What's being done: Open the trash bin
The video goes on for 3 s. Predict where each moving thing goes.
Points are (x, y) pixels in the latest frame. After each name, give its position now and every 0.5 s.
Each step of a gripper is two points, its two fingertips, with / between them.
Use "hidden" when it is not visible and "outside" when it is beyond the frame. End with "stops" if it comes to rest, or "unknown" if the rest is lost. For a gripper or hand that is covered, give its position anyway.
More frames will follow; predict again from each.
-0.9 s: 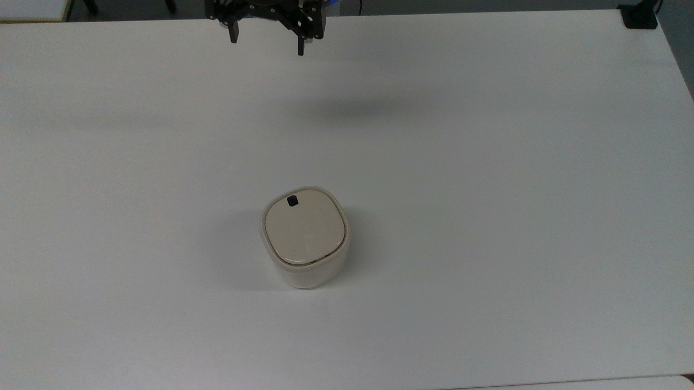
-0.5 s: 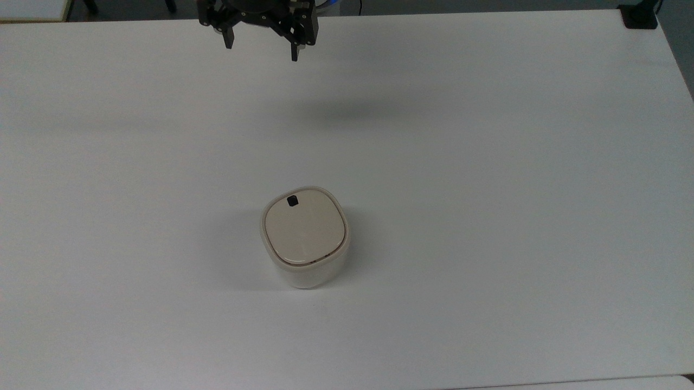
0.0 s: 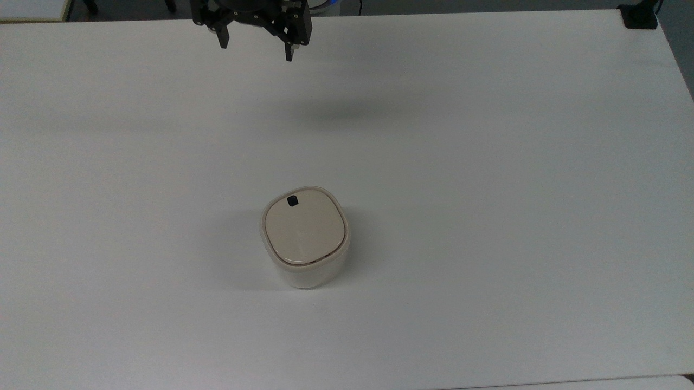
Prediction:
gripper: (230, 46)/(289, 57) (244, 65)/(300, 74) (277, 117)/(285, 118) (293, 193)/(293, 193) (295, 210)/(296, 210) (294, 212)/(295, 212) (279, 142)/(296, 144)

